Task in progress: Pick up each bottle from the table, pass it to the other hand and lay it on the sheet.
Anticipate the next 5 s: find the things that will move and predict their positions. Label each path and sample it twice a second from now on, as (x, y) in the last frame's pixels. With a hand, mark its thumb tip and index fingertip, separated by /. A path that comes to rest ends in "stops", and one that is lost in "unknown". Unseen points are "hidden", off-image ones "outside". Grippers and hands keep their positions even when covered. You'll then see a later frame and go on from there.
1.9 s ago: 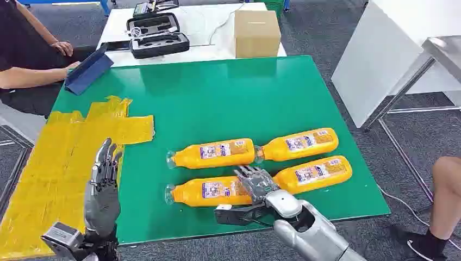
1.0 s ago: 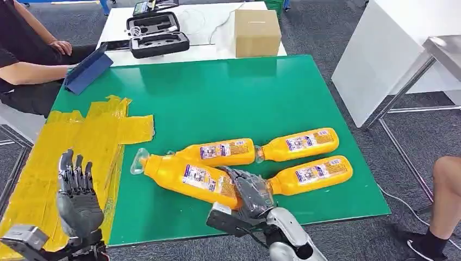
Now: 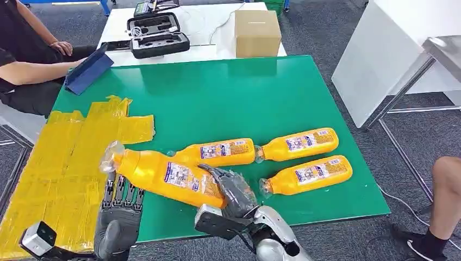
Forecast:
orange detergent bottle: (169, 178) (135, 208) (130, 216) (131, 217) (115, 190) (84, 158) (79, 158) (93, 170) (103, 175) stops
left robot hand: (114, 223)/(111, 173) (131, 224)/(118, 166) (144, 228)/(126, 182) (149, 230)/(130, 191) (124, 206)/(115, 168) (97, 174)/(96, 137) (95, 170)/(96, 138) (107, 181)/(111, 149) (112, 177)/(115, 139) (104, 154)/(93, 107) (96, 130)/(72, 76)
right robot hand: (213, 211)/(199, 166) (189, 235)/(169, 187) (183, 240)/(163, 192) (183, 240)/(163, 194) (193, 225)/(191, 174) (209, 207)/(216, 154) (217, 199)/(219, 150) (217, 196)/(217, 149) (215, 186)/(217, 144) (214, 165)/(224, 131) (213, 144)/(230, 118)
human hand on the left: (76, 63)/(84, 61) (74, 66)/(81, 65) (73, 68)/(79, 68) (71, 74)/(78, 75) (71, 77)/(78, 80) (71, 77)/(78, 79) (71, 76)/(78, 79) (70, 74)/(77, 77) (68, 86)/(72, 92) (64, 123)/(61, 137) (59, 160)/(50, 182)

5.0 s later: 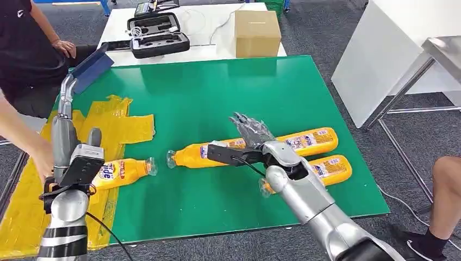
orange detergent bottle: (104, 174) (76, 133) (13, 94) (58, 74) (102, 54) (120, 46) stops
orange detergent bottle: (212, 154) (212, 154) (212, 154) (209, 141) (205, 128) (197, 119) (188, 113) (171, 117) (146, 137) (132, 154) (128, 155)
left robot hand: (96, 130)/(72, 76) (90, 134)/(62, 71) (85, 142)/(54, 70) (82, 147)/(56, 80) (79, 153)/(58, 90) (89, 156)/(71, 103) (108, 157)/(92, 118) (133, 162)/(115, 127) (147, 165)/(114, 136) (151, 162)/(124, 111) (151, 164)/(125, 125)
right robot hand: (213, 144)/(230, 118) (220, 160)/(227, 127) (232, 166)/(236, 137) (230, 158)/(236, 128) (228, 150)/(236, 120) (225, 146)/(231, 113) (222, 145)/(224, 108) (215, 152)/(211, 110) (194, 172)/(187, 130) (179, 185)/(170, 144) (174, 189)/(166, 147)
human hand on the left: (59, 160)/(50, 182) (48, 138)/(42, 160) (16, 103)/(35, 118) (56, 75)/(71, 90) (97, 47)/(107, 62) (103, 33)/(110, 45) (87, 29)/(92, 37) (73, 25)/(76, 30) (69, 22)/(73, 26) (48, 53)/(53, 58) (67, 89)/(69, 97)

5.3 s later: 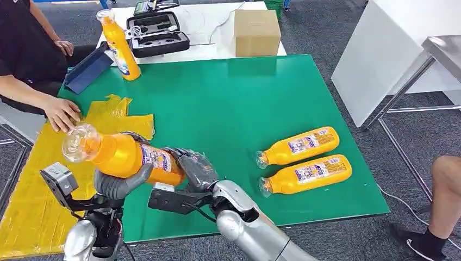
orange detergent bottle: (126, 156) (130, 156) (100, 173) (78, 186) (89, 180) (99, 175) (80, 166) (59, 141) (76, 106) (97, 64) (102, 55)
left robot hand: (151, 165)/(126, 133) (154, 164)/(132, 133) (123, 182)/(114, 151) (98, 195)/(97, 162) (98, 184)/(82, 149) (97, 173)/(68, 135) (25, 171)/(11, 136) (43, 169)/(26, 114) (52, 168)/(34, 109) (47, 166)/(30, 106) (48, 158)/(35, 100)
right robot hand: (171, 192)/(164, 149) (166, 195)/(163, 151) (203, 182)/(204, 136) (237, 174)/(241, 126) (253, 188)/(262, 137) (269, 202)/(283, 149) (312, 213)/(330, 166) (340, 193)/(360, 162) (326, 179)/(345, 154) (309, 181)/(322, 154) (315, 189)/(321, 159)
human hand on the left: (79, 110)/(79, 120) (79, 110)/(79, 120) (79, 110)/(79, 120) (78, 113)/(77, 124) (78, 128)/(67, 143) (78, 143)/(58, 162) (65, 141)/(46, 166) (62, 119)/(52, 134) (72, 92)/(70, 115) (93, 57)/(98, 71) (83, 46)/(90, 58)

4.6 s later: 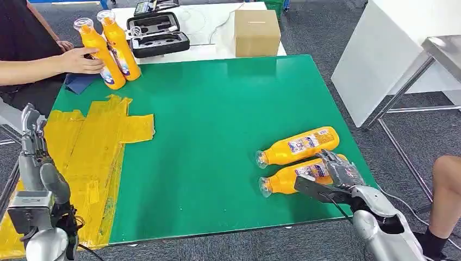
orange detergent bottle: (308, 175) (316, 180) (321, 186) (323, 195) (319, 190) (302, 177) (264, 151) (226, 125) (172, 131) (135, 156) (135, 158)
left robot hand: (46, 165)/(30, 105) (48, 156)/(36, 99) (49, 148)/(41, 93) (50, 142)/(44, 89) (54, 147)/(48, 96) (66, 155)/(62, 104) (93, 165)/(88, 112) (121, 175)/(115, 120) (138, 175)/(128, 120) (140, 170)/(126, 115) (144, 170)/(131, 117)
right robot hand: (306, 182)/(317, 154) (317, 191)/(322, 160) (325, 200)/(326, 167) (328, 210)/(327, 175) (325, 206)/(327, 175) (308, 195)/(313, 166) (270, 173)/(277, 143) (232, 152)/(241, 119) (188, 160)/(194, 123) (161, 186)/(164, 145) (161, 190)/(163, 148)
human hand on the left: (97, 50)/(103, 63) (79, 45)/(86, 56) (65, 54)/(72, 63) (56, 87)/(62, 89) (54, 87)/(60, 89) (52, 87)/(59, 88) (52, 85)/(59, 86) (51, 83)/(59, 84) stops

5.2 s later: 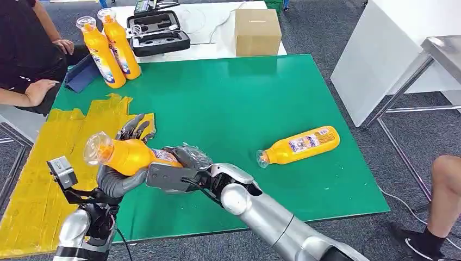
orange detergent bottle: (137, 158) (140, 162) (144, 166) (118, 161) (91, 163) (100, 172) (105, 170) (107, 166) (109, 162) (107, 158) (60, 132)
left robot hand: (146, 170)/(134, 118) (151, 172)/(137, 128) (156, 174)/(140, 139) (131, 174)/(123, 141) (117, 177)/(117, 146) (123, 187)/(129, 157) (112, 183)/(110, 147) (95, 175)/(83, 130) (78, 168)/(56, 113) (76, 167)/(57, 107) (78, 167)/(61, 106)
right robot hand: (163, 190)/(164, 148) (169, 177)/(174, 140) (175, 165)/(183, 133) (207, 148)/(214, 118) (238, 139)/(243, 110) (249, 137)/(252, 109) (271, 144)/(279, 116) (298, 154)/(312, 125) (325, 165)/(344, 134) (339, 152)/(365, 131) (337, 147)/(364, 129)
human hand on the left: (51, 81)/(58, 82) (51, 81)/(58, 82) (51, 81)/(58, 82) (51, 81)/(58, 82) (51, 81)/(58, 82) (51, 81)/(58, 82) (56, 90)/(58, 95) (62, 101)/(57, 112) (69, 112)/(56, 128) (82, 139)/(63, 153) (42, 112)/(35, 128)

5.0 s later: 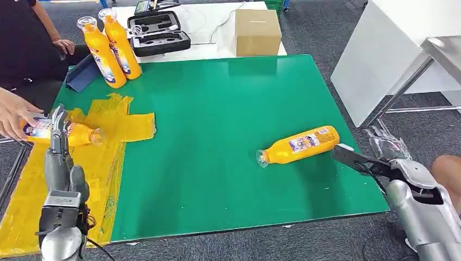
orange detergent bottle: (60, 132) (63, 123) (71, 98) (79, 79) (86, 63) stops
orange detergent bottle: (300, 146) (300, 146) (299, 147) (299, 148) (300, 150) (315, 154) (318, 155) (314, 157) (307, 157) (297, 154) (235, 108)
left robot hand: (78, 167)/(61, 106) (71, 164)/(60, 102) (68, 161)/(58, 98) (64, 158)/(56, 95) (61, 154)/(55, 91) (59, 153)/(54, 94) (56, 154)/(52, 99) (57, 151)/(55, 98) (59, 150)/(55, 97) (61, 148)/(74, 104) (95, 174)/(110, 129)
right robot hand: (337, 147)/(364, 129) (322, 136)/(345, 120) (311, 143)/(325, 125) (300, 154)/(307, 131) (294, 163)/(293, 136) (318, 167)/(314, 138) (336, 169)/(330, 138) (328, 171)/(325, 141) (321, 171)/(320, 143) (314, 171)/(313, 142) (254, 140)/(262, 104)
human hand on the left: (42, 112)/(35, 128) (72, 108)/(56, 131) (60, 86)/(54, 103) (50, 71)/(51, 80) (46, 72)/(50, 76) (61, 85)/(60, 94) (61, 88)/(58, 97) (60, 90)/(58, 97) (60, 92)/(58, 99) (59, 92)/(55, 99) (60, 89)/(55, 95)

